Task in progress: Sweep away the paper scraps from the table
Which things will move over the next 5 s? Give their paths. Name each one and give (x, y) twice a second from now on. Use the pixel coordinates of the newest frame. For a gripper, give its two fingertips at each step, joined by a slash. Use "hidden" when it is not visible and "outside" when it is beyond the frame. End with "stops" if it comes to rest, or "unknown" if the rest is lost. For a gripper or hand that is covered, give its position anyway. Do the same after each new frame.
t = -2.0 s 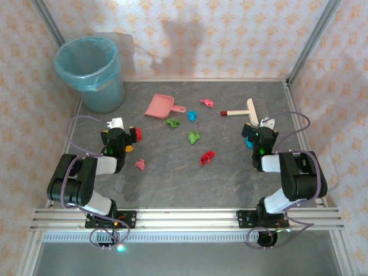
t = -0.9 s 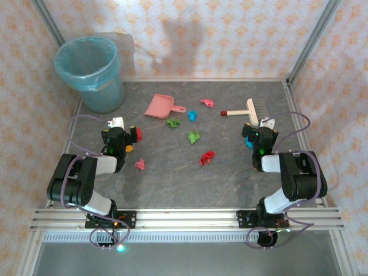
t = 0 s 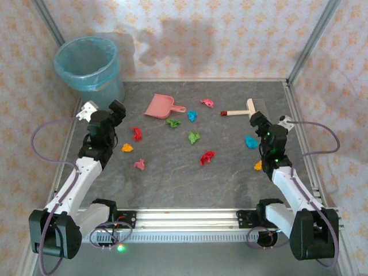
cream hand brush with red tip: (251, 112) (251, 112) (251, 112) (251, 112) (251, 112) (251, 111) (249, 110) (246, 109) (239, 113) stops
robot's left gripper: (100, 118)/(115, 103) (146, 131)/(165, 123) (158, 139)/(178, 137) (152, 138)/(173, 135) (149, 138)/(170, 134) (149, 139)/(171, 136) (150, 140)/(171, 137) (153, 141)/(175, 140) (153, 139)/(175, 137) (161, 139)/(182, 140) (212, 129)/(229, 137)
robot's right gripper: (260, 113)/(274, 126) (253, 116)/(262, 125) (246, 115)/(254, 126) (237, 109)/(244, 121) (234, 106)/(241, 116) (232, 112)/(237, 117) (232, 114)/(235, 118) (226, 121)/(228, 123) (221, 130)/(225, 133) (224, 128)/(234, 135) (257, 129)/(264, 140)

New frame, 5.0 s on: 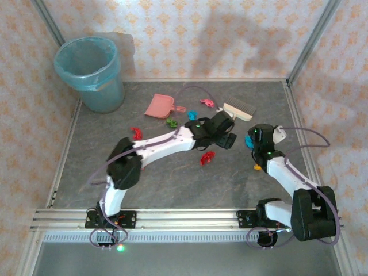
cream hand brush with red tip: (237, 113) (237, 113) (237, 113) (234, 116) (230, 119) (227, 124) (227, 125) (227, 125) (227, 125) (227, 125) (230, 118)
robot's left gripper: (212, 129)/(230, 137) (218, 127)/(232, 136) (220, 126)/(233, 133) (222, 129)/(231, 134) (223, 135)/(227, 137) (219, 149)/(227, 151) (219, 131)/(234, 132) (217, 133)/(229, 136) (221, 131)/(229, 133) (223, 131)/(226, 132) (226, 129)/(229, 129)

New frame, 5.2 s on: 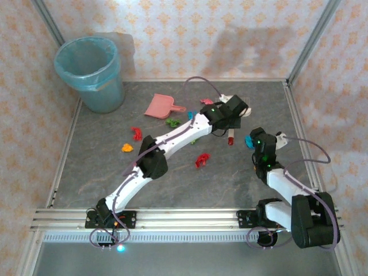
cream hand brush with red tip: (232, 114) (196, 114) (160, 114) (146, 114) (147, 115) (148, 116) (149, 116) (149, 116) (152, 115) (154, 113) (156, 116)
robot's left gripper: (229, 120)/(232, 120) (192, 110)/(194, 109) (152, 123)/(153, 120) (150, 125)/(151, 123) (151, 127)/(152, 125) (153, 128)/(154, 126) (155, 129)/(155, 126) (155, 129)/(156, 127) (157, 128)/(158, 126) (157, 129)/(158, 127) (160, 124)/(162, 122)
robot's right gripper: (259, 130)/(265, 140) (229, 124)/(237, 129) (188, 136)/(194, 134) (178, 132)/(187, 132) (173, 135)/(183, 136) (167, 140)/(176, 141) (165, 140)/(171, 141) (166, 140)/(169, 140) (168, 138)/(171, 139) (172, 136)/(182, 137) (177, 158)/(189, 147)

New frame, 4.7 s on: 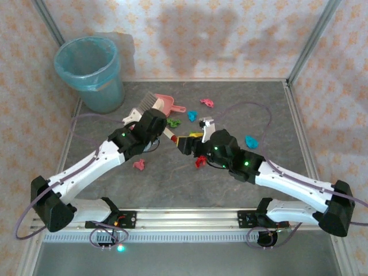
cream hand brush with red tip: (155, 112) (157, 118) (159, 120) (160, 121) (161, 120) (178, 118) (223, 109) (246, 119) (252, 124) stops
robot's left gripper: (157, 124)/(159, 123) (159, 130)/(161, 128) (163, 134)/(165, 133) (164, 135)/(166, 133) (164, 134)/(166, 133) (160, 135)/(178, 121) (141, 120)/(160, 109) (151, 116)/(170, 104) (175, 118)/(189, 106) (178, 117)/(189, 105) (176, 119)/(185, 107)
robot's right gripper: (179, 138)/(190, 136) (174, 158)/(185, 147) (170, 148)/(179, 140) (172, 145)/(178, 140) (173, 144)/(177, 141) (185, 137)/(189, 135) (227, 118)/(231, 119) (250, 135)/(254, 137) stops

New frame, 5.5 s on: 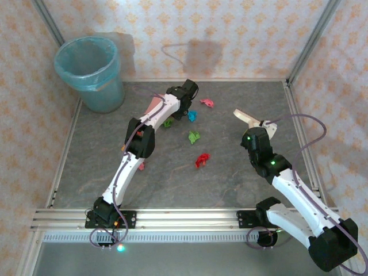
pink dustpan: (162, 107) (165, 109) (169, 110) (171, 130) (172, 157) (174, 160) stops
robot's left gripper: (176, 115)/(182, 107) (178, 113)/(181, 109) (172, 105)/(176, 102) (161, 154)/(166, 155) (162, 180)/(166, 181) (163, 179)/(168, 180) (158, 175)/(174, 179) (155, 178)/(171, 185) (159, 180)/(174, 186) (160, 180)/(172, 184) (164, 182)/(169, 184)

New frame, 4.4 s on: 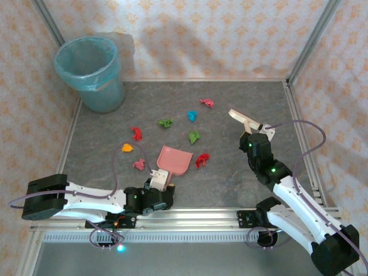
cream hand brush with red tip: (246, 120) (246, 120) (246, 120) (245, 120) (252, 126) (253, 130) (252, 128) (260, 127) (269, 128) (264, 126) (263, 126)
pink dustpan: (174, 162) (174, 162) (175, 158) (176, 132) (183, 124) (189, 125) (200, 133) (212, 145) (222, 154) (232, 155) (231, 160)
robot's left gripper: (159, 180)/(172, 184) (163, 181)/(170, 184) (165, 180)/(169, 181) (162, 159)/(166, 160) (175, 142)/(180, 144) (179, 144)/(183, 146) (183, 147)/(187, 149) (197, 162)/(200, 165) (204, 166)/(207, 168) (216, 165)/(219, 168) (216, 169)/(219, 172)
robot's right gripper: (247, 134)/(251, 136) (247, 134)/(251, 136) (247, 134)/(251, 136) (246, 134)/(250, 136) (252, 139)/(255, 142) (255, 140)/(258, 143) (250, 133)/(253, 135) (262, 138)/(265, 141) (265, 133)/(268, 136) (260, 129)/(263, 132) (259, 128)/(262, 131)

